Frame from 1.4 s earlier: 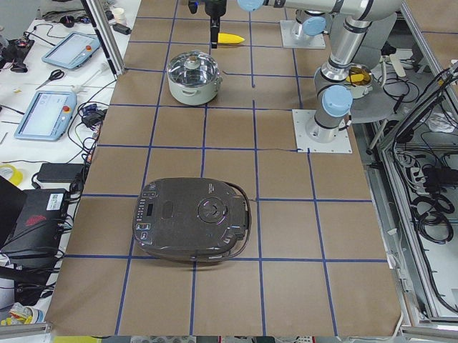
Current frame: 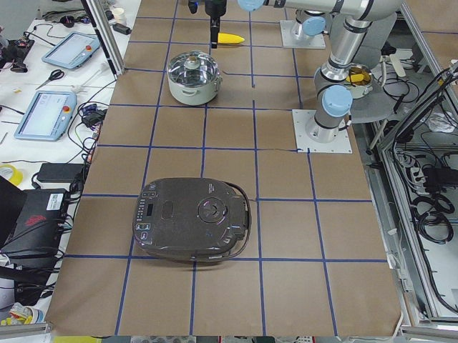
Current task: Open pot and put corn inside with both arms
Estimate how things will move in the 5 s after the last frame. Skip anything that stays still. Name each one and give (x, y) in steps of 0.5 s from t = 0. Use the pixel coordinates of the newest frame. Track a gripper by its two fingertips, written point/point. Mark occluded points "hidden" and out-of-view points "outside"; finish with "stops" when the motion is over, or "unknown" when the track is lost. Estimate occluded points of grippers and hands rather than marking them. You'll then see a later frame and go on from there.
left gripper: (214, 49)/(214, 45) (214, 49)/(214, 45) (214, 49)/(214, 45) (213, 50)/(213, 46) (211, 52)/(211, 47) (207, 54)/(207, 49) (196, 58)/(197, 52) (185, 62)/(186, 56) (188, 65)/(188, 58) stops
right gripper: outside outside outside outside outside outside outside (225, 26)/(225, 21) (227, 38)/(226, 33) (226, 41)/(225, 36) (225, 42)/(224, 37)

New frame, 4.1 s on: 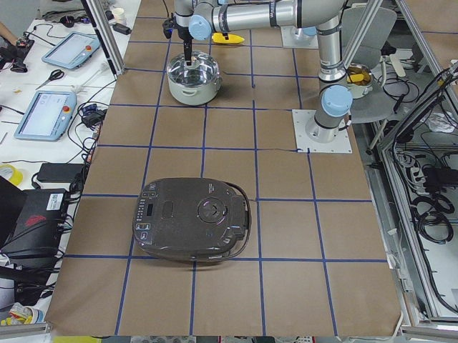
glass pot lid: (192, 68) (192, 68) (192, 68) (188, 66) (183, 72) (186, 98) (188, 124) (194, 140) (199, 144) stops
yellow corn cob: (228, 39) (228, 39) (228, 39) (224, 36) (216, 33) (205, 36) (195, 39) (192, 49) (194, 63) (194, 72) (193, 76)
left gripper: (188, 65)/(189, 59) (189, 64)/(189, 59) (189, 64)/(190, 60) (186, 62)/(186, 58) (180, 69)/(181, 64) (182, 95)/(183, 91) (184, 122)/(185, 117) (190, 138)/(191, 133) (195, 142)/(196, 136) (194, 143)/(195, 136) (192, 134)/(192, 127)
right gripper: (227, 40)/(226, 35) (226, 41)/(225, 36) (225, 42)/(224, 37) (220, 40)/(219, 34) (211, 36)/(211, 31) (201, 39)/(201, 33) (190, 42)/(191, 35) (187, 52)/(188, 45) (189, 61)/(189, 54) (188, 57)/(188, 51) (190, 39)/(190, 34)

